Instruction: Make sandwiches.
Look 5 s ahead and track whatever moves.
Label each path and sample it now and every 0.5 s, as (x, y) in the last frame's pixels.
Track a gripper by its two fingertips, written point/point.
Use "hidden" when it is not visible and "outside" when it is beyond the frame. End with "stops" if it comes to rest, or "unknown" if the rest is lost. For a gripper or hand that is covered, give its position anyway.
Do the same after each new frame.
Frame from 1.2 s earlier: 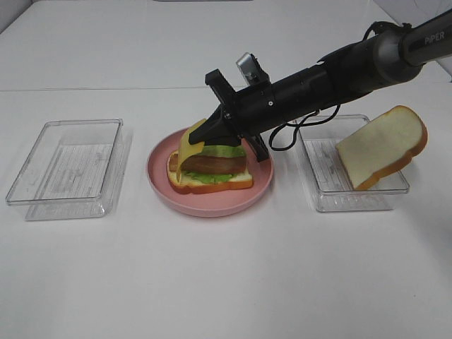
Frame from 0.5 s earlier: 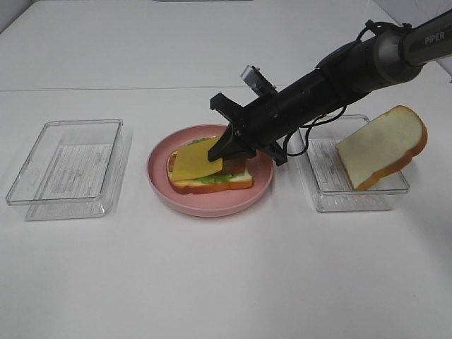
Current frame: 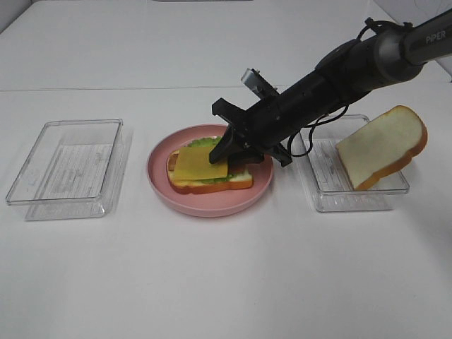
white bread slice: (382, 147) (382, 147) (382, 147) (382, 147) (382, 147) (382, 147) (382, 147) (377, 146) (380, 116) (315, 74) (227, 100)
black robot gripper: (210, 160)/(222, 165) (219, 135)/(247, 147) (267, 87)/(329, 100) (376, 80)/(440, 102) (380, 104)/(442, 122) (375, 124)/(434, 141) (373, 134)/(422, 149) (378, 139)/(403, 146) (387, 109)/(402, 113) (325, 66)/(336, 76) (237, 92)/(247, 103)

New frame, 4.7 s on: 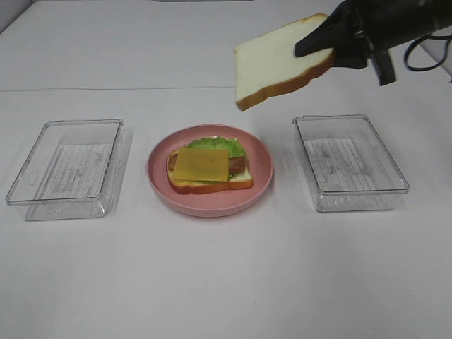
white bread slice: (285, 61) (203, 116) (201, 136) (204, 145) (208, 155) (211, 161) stops
black robot gripper: (295, 53)/(305, 65) (214, 109)/(224, 120) (210, 128)/(221, 138) (211, 135)/(230, 148) (212, 142)/(238, 158) (218, 144)/(250, 161) (235, 135)/(271, 150) (246, 129)/(284, 143) outside outside outside

